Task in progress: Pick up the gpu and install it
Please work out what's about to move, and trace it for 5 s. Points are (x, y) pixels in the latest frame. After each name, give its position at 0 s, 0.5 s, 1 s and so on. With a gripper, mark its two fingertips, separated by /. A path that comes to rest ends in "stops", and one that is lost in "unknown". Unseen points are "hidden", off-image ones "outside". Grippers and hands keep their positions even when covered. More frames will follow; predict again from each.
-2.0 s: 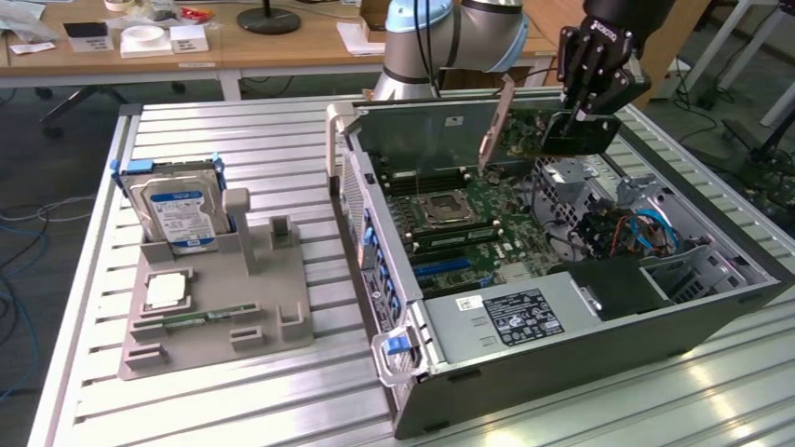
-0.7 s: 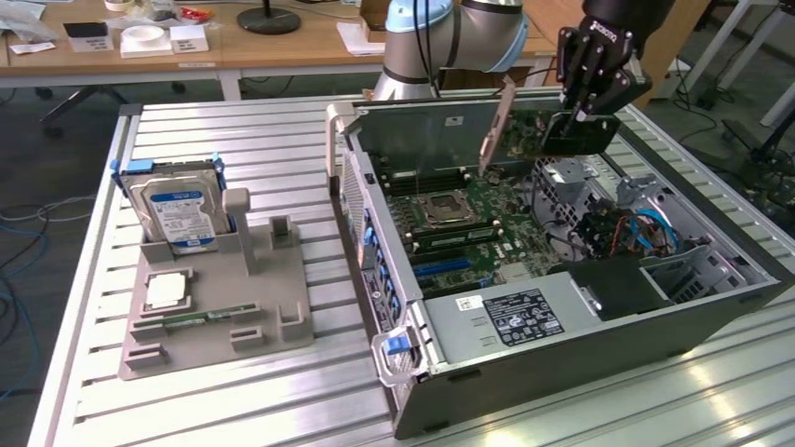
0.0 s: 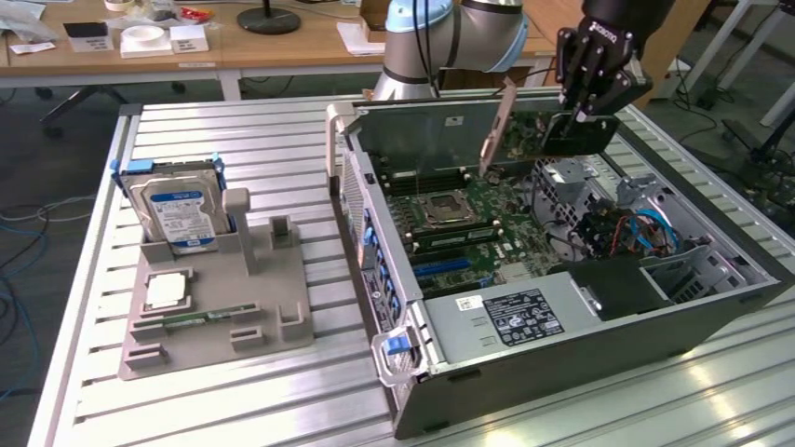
graphics card: (551, 133) (551, 134) (550, 135) (548, 136) (547, 137) (545, 137) (545, 137) (544, 139) (542, 144) (537, 150) (532, 155)
gripper: (562, 126)/(570, 134) (562, 126)/(569, 134) (561, 127)/(569, 135) (559, 128)/(567, 136) (557, 129)/(566, 137) (557, 128)/(565, 136) (557, 128)/(565, 136) (556, 130)/(564, 137) (553, 135)/(561, 143) (547, 141)/(555, 149) (543, 147)/(550, 155)

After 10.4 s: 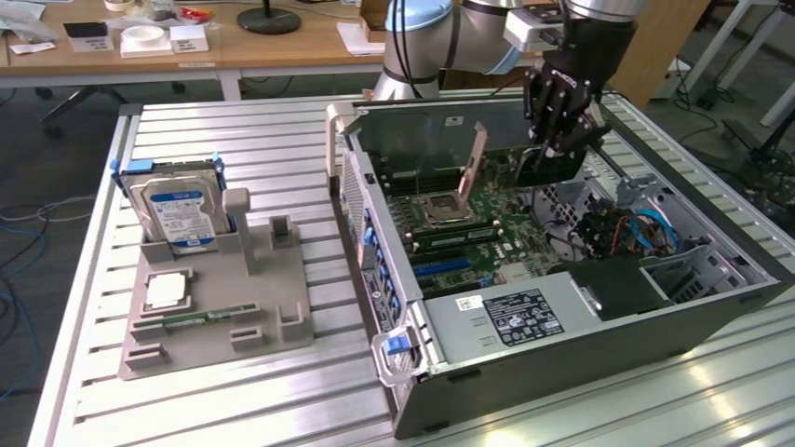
graphics card: (522, 168) (521, 168) (520, 169) (520, 170) (519, 171) (518, 171) (517, 173) (516, 174) (514, 178) (511, 181) (508, 183)
gripper: (534, 159)/(541, 167) (533, 160)/(540, 168) (533, 160)/(540, 168) (532, 161)/(540, 169) (532, 161)/(539, 169) (530, 162)/(537, 170) (530, 162)/(537, 170) (528, 165)/(535, 173) (526, 169)/(533, 178) (523, 173)/(530, 181) (521, 175)/(528, 183)

